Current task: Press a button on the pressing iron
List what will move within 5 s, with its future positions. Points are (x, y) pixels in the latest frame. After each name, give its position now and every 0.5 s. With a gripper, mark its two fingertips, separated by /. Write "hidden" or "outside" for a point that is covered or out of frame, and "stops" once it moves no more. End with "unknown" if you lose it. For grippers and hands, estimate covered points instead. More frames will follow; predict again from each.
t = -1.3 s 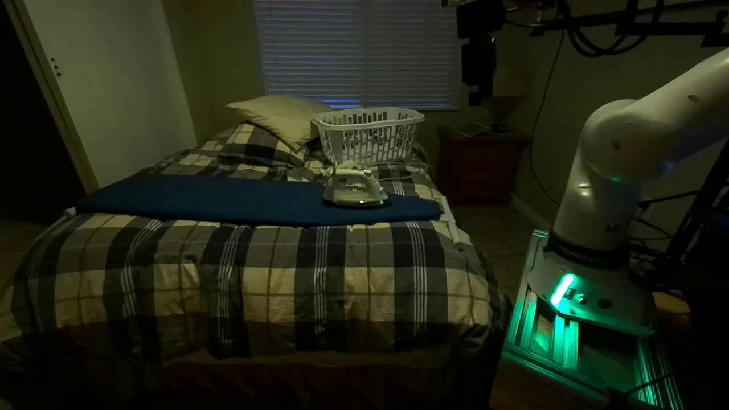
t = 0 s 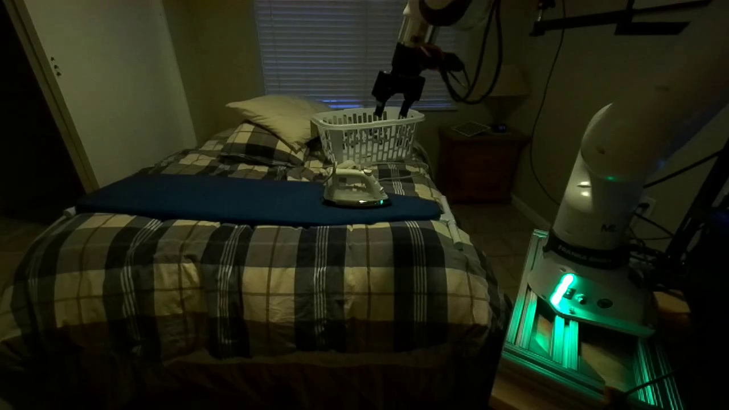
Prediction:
gripper: (402, 115)/(379, 116) (391, 121)/(368, 121) (385, 128)/(366, 131) (377, 141)/(367, 146) (369, 155)/(367, 157) (371, 164)/(370, 165) (370, 167)/(369, 167) stops

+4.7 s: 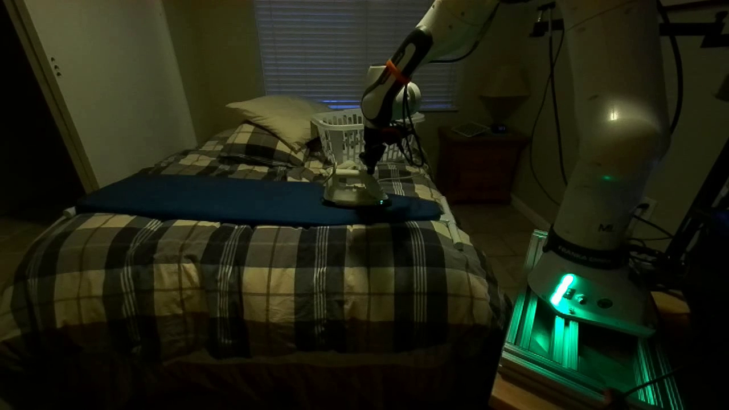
gripper: (372, 172)/(371, 173) (371, 173)/(370, 173) (371, 174)/(371, 175) (372, 175)/(371, 176) (372, 175)/(371, 176) (371, 175)/(370, 175) (371, 173)/(370, 174) (368, 168)/(366, 169) (371, 155)/(361, 161) (375, 134)/(361, 144) (379, 121)/(365, 129)

